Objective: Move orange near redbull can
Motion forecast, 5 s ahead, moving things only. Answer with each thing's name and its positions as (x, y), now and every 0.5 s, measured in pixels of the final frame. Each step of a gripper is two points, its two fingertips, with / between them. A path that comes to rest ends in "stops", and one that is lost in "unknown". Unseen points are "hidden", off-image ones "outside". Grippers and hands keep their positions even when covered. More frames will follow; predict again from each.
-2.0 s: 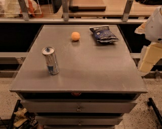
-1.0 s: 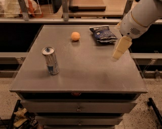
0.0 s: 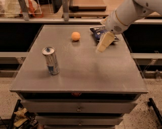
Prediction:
orange: (76, 36) (76, 36) (76, 36) (76, 36) (76, 36) (76, 36) (76, 36) (76, 36) (76, 37) (77, 37) (80, 38)
robot gripper: (98, 52)/(101, 23) (91, 48)/(94, 19) (87, 45)/(91, 18) (84, 43)/(90, 17) (81, 42)/(88, 17) (77, 42)/(84, 18) (73, 43)/(79, 19) (70, 43)/(75, 24) (69, 41)/(72, 29) (70, 39)/(71, 33) (72, 39)/(73, 34)

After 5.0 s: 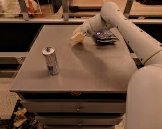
orange: (80, 38) (81, 34) (80, 33) (79, 35) (77, 41) (74, 48) (71, 54) (70, 58) (68, 60) (67, 62) (66, 63)
robot gripper: (72, 39)/(73, 34) (73, 35)/(74, 29) (72, 34)/(73, 29) (70, 36)/(72, 30) (68, 42)/(69, 36) (65, 49)/(66, 43) (62, 56)/(62, 50) (61, 60)/(61, 53) (59, 63)/(60, 56) (58, 64)/(58, 57) (58, 65)/(57, 58)

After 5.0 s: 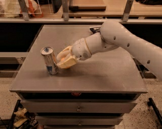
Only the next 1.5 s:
orange: (66, 63) (64, 63) (62, 63) (61, 63)
robot gripper: (58, 65)/(57, 58) (60, 69)/(58, 54) (62, 74)/(59, 49) (63, 77)/(60, 46)

